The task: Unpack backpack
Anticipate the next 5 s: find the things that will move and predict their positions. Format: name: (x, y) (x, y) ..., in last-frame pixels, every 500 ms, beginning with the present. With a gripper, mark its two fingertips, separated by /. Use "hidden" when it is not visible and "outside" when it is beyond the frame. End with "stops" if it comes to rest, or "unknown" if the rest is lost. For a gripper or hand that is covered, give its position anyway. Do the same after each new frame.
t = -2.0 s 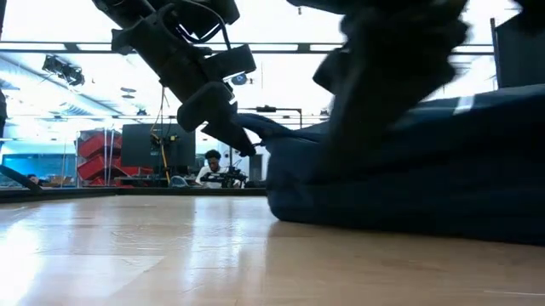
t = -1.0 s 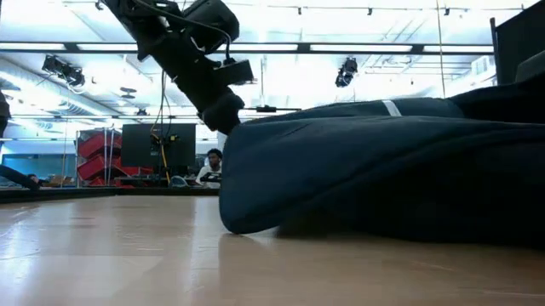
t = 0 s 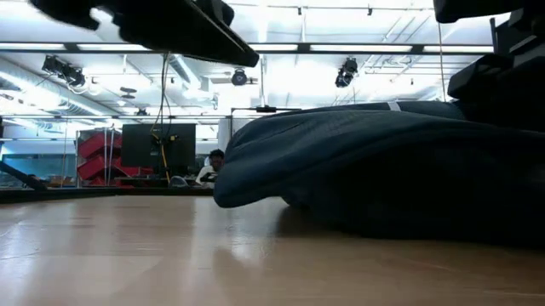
navy blue backpack: (422, 170) (422, 170) (422, 171) (418, 172) (427, 172) (410, 157) (376, 148) (341, 143) (322, 147) (354, 166) (379, 163)
robot's left gripper: (258, 65)/(245, 60) (286, 88)/(264, 97) (308, 100)/(286, 123) (325, 125)/(317, 169) (305, 133)/(304, 139) (227, 52)/(227, 52) (176, 6)/(176, 6) outside (141, 52)/(141, 52) (150, 66)/(150, 66) (168, 23)/(168, 23)
robot's right gripper: outside outside outside (469, 201)/(469, 201) (518, 203)/(518, 203) outside (421, 189)/(421, 189) (242, 120)/(242, 120) (235, 123)/(235, 123) (539, 262)/(539, 262) outside

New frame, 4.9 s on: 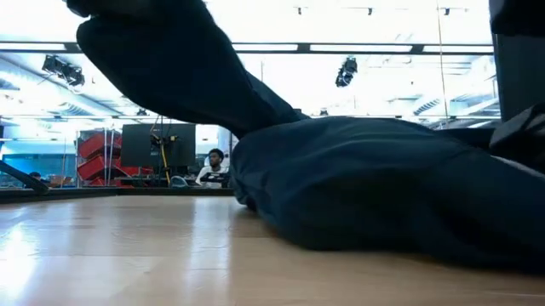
navy blue backpack: (375, 166) (396, 152) (414, 140) (418, 138) (423, 137) (426, 136) (430, 138) (434, 140) stops
robot's left gripper: (167, 21)/(167, 21) (168, 25)/(168, 25) (171, 18)/(171, 18) outside outside outside outside (248, 32)/(248, 32) (248, 78)/(248, 78) (246, 125)/(246, 125) (247, 119)/(247, 119)
robot's right gripper: outside outside (262, 6)/(268, 18) (226, 23)/(238, 37) (227, 35)/(228, 36) outside outside outside outside (281, 45)/(287, 38) (277, 122)/(281, 105)

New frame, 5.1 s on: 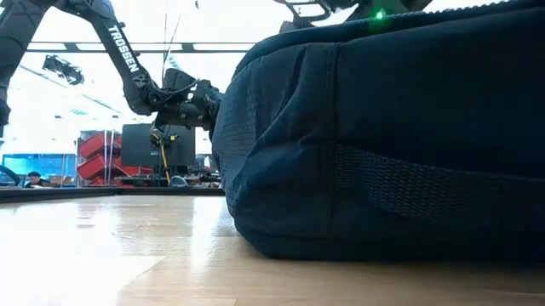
robot's left gripper: (247, 119)/(247, 119) (247, 117)/(247, 117) (245, 114)/(245, 114) (242, 110)/(242, 110) (235, 114)/(235, 114) (235, 110)/(235, 110) (235, 60)/(234, 60) (233, 51)/(233, 51) (238, 46)/(238, 46) (242, 43)/(242, 43) (248, 17)/(248, 17)
robot's right gripper: (279, 129)/(283, 110) (294, 105)/(295, 103) (307, 97)/(307, 97) (325, 124)/(325, 124) (342, 166)/(342, 166) (353, 175)/(354, 176) (343, 97)/(346, 100) (350, 82)/(361, 90) (355, 91)/(372, 99) (330, 34)/(334, 53) (329, 44)/(335, 54)

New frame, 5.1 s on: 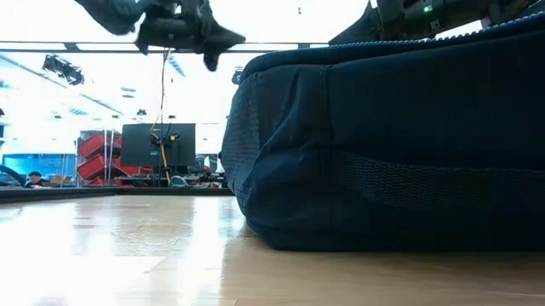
navy blue backpack: (434, 144) (434, 144) (434, 144) (434, 144) (434, 144) (431, 144) (421, 144) (410, 143) stops
robot's left gripper: (246, 41)/(246, 41) (201, 45)/(201, 45) (183, 72)/(183, 72) (188, 85)/(188, 85) (195, 102)/(195, 102) (200, 92)/(200, 92) (208, 71)/(208, 71) (224, 70)/(224, 70) (226, 76)/(226, 76) stops
robot's right gripper: (329, 44)/(334, 54) (333, 57)/(337, 64) (330, 51)/(333, 58) (342, 113)/(345, 117) (342, 101)/(344, 107) (378, 99)/(379, 121) (425, 160)/(423, 164) (401, 181)/(405, 183) (329, 118)/(329, 119) (336, 51)/(336, 51) (446, 104)/(446, 104)

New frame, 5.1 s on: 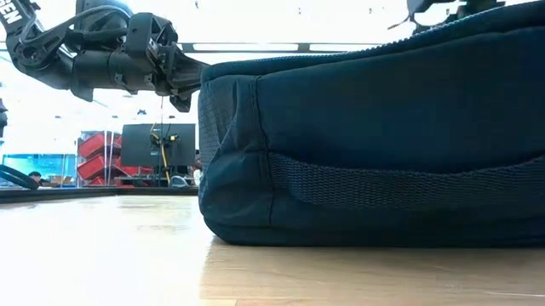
navy blue backpack: (409, 143) (409, 143) (409, 143) (409, 143) (409, 143) (401, 139) (393, 136) (388, 133) (386, 132) stops
robot's left gripper: (225, 74)/(225, 74) (225, 74)/(225, 74) (225, 74)/(225, 74) (225, 75)/(225, 75) (225, 78)/(225, 78) (225, 78)/(225, 78) (225, 78)/(225, 78) (224, 76)/(224, 76) (216, 55)/(216, 55) (288, 89)/(282, 86) (286, 137)/(281, 142)
robot's right gripper: (459, 109)/(459, 109) (446, 125)/(454, 120) (305, 54)/(312, 71) (317, 157)/(323, 157) (326, 181)/(329, 180) (331, 190)/(333, 188) (325, 180)/(326, 180) (320, 154)/(321, 153) (354, 161)/(353, 155) (384, 157)/(378, 153) (393, 154)/(393, 153)

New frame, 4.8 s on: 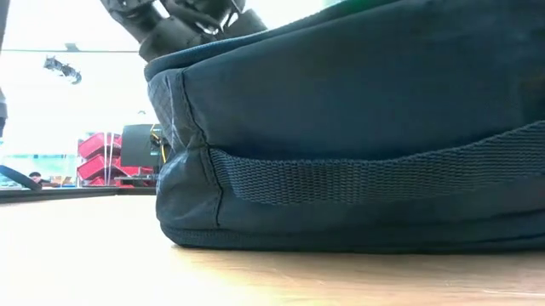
navy blue backpack: (383, 132) (379, 130) (367, 130) (339, 136) (238, 143) (200, 138) (199, 136) (198, 135) (200, 132) (203, 127) (209, 123)
robot's left gripper: (297, 120)/(291, 124) (291, 131)/(285, 133) (287, 162)/(278, 171) (279, 175)/(269, 188) (275, 175)/(267, 189) (277, 176)/(267, 190) (278, 176)/(267, 190) (279, 176)/(268, 190) (280, 175)/(268, 190) (294, 178)/(284, 197) (298, 153)/(293, 173)
robot's right gripper: (402, 152)/(401, 151) (389, 155)/(389, 155) (386, 166)/(386, 166) (404, 203)/(404, 203) (348, 204)/(348, 204) (320, 193)/(320, 193) (305, 135)/(305, 135) (315, 172)/(315, 172) (325, 181)/(325, 181) (322, 181)/(322, 181) (295, 125)/(295, 125)

